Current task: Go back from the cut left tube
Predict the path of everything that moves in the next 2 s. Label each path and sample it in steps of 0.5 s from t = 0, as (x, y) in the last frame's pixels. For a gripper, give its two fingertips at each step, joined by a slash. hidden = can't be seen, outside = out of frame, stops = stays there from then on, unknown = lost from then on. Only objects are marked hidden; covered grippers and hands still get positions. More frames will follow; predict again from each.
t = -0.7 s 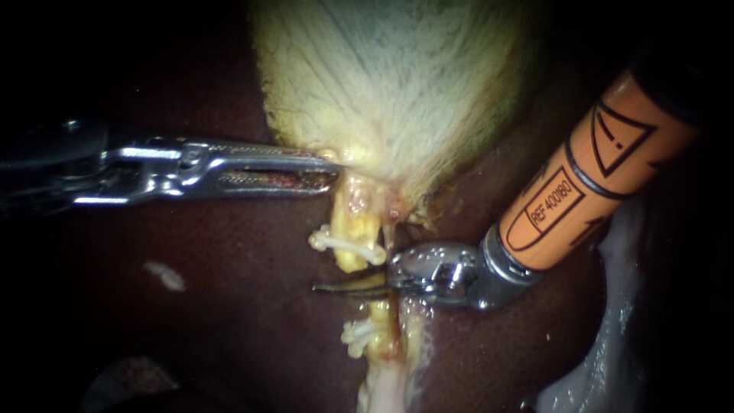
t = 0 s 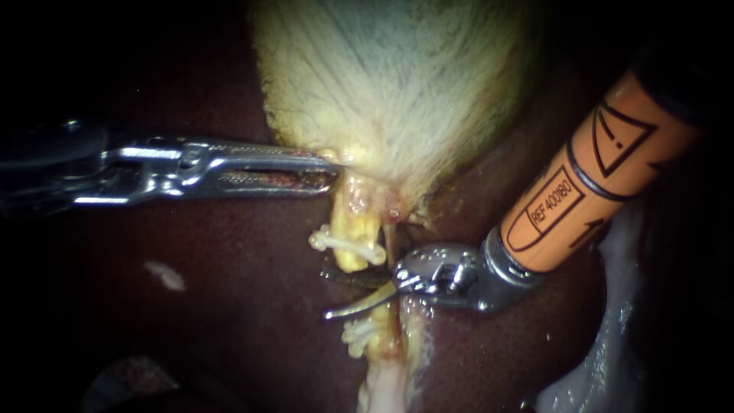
gallbladder with clipped duct: (392, 101) (392, 101) (392, 101) (392, 101) (392, 117)
left gripper: (343, 168)/(338, 181) (342, 168)/(337, 181) (339, 168)/(336, 181) (339, 168)/(336, 181) (376, 210)/(372, 224)
right gripper: (320, 274)/(323, 317) (345, 305)/(352, 354) (440, 259)/(453, 320) (458, 224)/(468, 288) (466, 228)/(476, 293)

